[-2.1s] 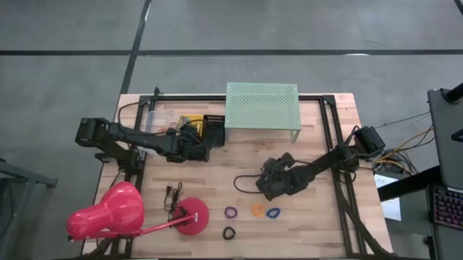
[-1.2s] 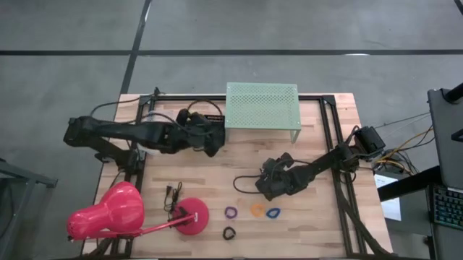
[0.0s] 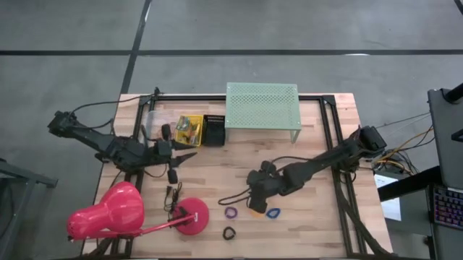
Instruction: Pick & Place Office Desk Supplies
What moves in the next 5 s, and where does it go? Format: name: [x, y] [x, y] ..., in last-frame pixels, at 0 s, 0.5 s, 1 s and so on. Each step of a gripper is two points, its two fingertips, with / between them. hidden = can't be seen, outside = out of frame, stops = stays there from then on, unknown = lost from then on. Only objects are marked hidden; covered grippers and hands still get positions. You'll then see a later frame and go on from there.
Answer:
orange hair tie: [258, 210] [258, 210] [258, 210] hidden hidden hidden hidden hidden hidden hidden [230, 150]
robot's left gripper: [196, 146]/[197, 152] [197, 163]/[196, 169] stops
robot's right gripper: [249, 192]/[252, 182] [257, 196]/[262, 186] [263, 205]/[268, 196] [262, 208]/[268, 200] [258, 212]/[263, 203] [258, 212]/[262, 203] [259, 209]/[262, 201] [261, 204]/[261, 203] [258, 202]/[258, 201] [247, 171]/[247, 171] [230, 142]/[231, 142]

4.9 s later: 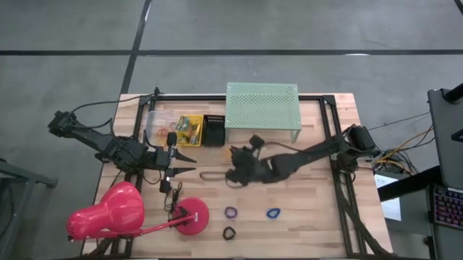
orange hair tie: [234, 153] [218, 137] [213, 140] [209, 142] [210, 141] [212, 142] [213, 143] [213, 141] [214, 140] [214, 137] [215, 134]
robot's right gripper: [231, 148]/[232, 147] [221, 133]/[221, 132] [216, 136]/[216, 135] [211, 137]/[212, 137] [211, 138]/[212, 137] [214, 138]/[214, 138] [214, 138]/[215, 138] [218, 133]/[219, 132] [218, 134]/[218, 134] [216, 137]/[220, 132] [214, 141]/[218, 135]

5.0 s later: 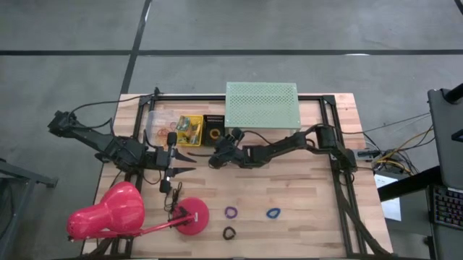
robot's left gripper: [197, 162]/[196, 168] [197, 162]/[196, 169] [197, 162]/[196, 169] [197, 162]/[196, 168] [197, 162]/[196, 169] [197, 162]/[196, 169] [197, 163]/[196, 169] [204, 168]/[204, 174] stops
robot's right gripper: [214, 141]/[218, 135] [214, 141]/[219, 136] [213, 163]/[217, 155] [234, 195]/[234, 186] [235, 204]/[235, 197] [229, 207]/[229, 202] [232, 211]/[232, 206] [231, 206]/[231, 201] [231, 211]/[231, 207] [235, 209]/[235, 205] [235, 206]/[235, 206]

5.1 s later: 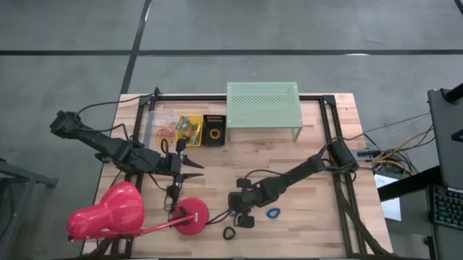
purple hair tie: [234, 210] [232, 200] [228, 159] [220, 134] [208, 136] [207, 139] [207, 141] [207, 141] [209, 139] stops
robot's right gripper: [235, 206]/[235, 206] [232, 196]/[232, 196] [230, 154]/[230, 154] [223, 128]/[223, 127] [212, 134]/[212, 133] [209, 137]/[209, 136] [206, 141]/[206, 141] [210, 139]/[210, 139] [213, 136]/[213, 135] [219, 138]/[220, 137] [217, 139]/[220, 138]

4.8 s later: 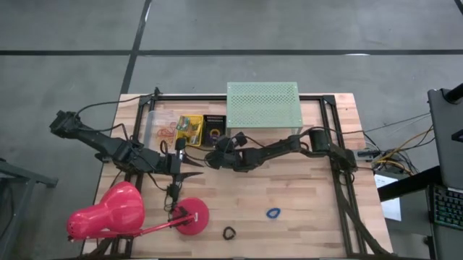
robot's right gripper: [219, 138]/[219, 138] [216, 140]/[221, 137] [211, 145]/[216, 141] [217, 167]/[220, 162] [250, 203]/[250, 196] [277, 217]/[278, 213] [273, 227]/[272, 223] [274, 222]/[273, 218] [276, 220]/[274, 216] [279, 216]/[278, 213] [279, 214]/[279, 213]

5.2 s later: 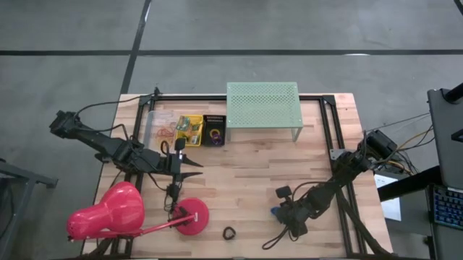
blue hair tie: [276, 212] [260, 190] [244, 169] [230, 160] [219, 168] [214, 172] [215, 174] [216, 176] stops
robot's right gripper: [279, 215]/[279, 214] [263, 206]/[263, 205] [241, 172]/[242, 170] [229, 162]/[229, 161] [217, 173]/[217, 171] [214, 174]/[214, 173] [219, 175]/[219, 174] [216, 180]/[216, 178] [213, 182]/[215, 175] [221, 179]/[222, 173] [259, 164]/[260, 159]

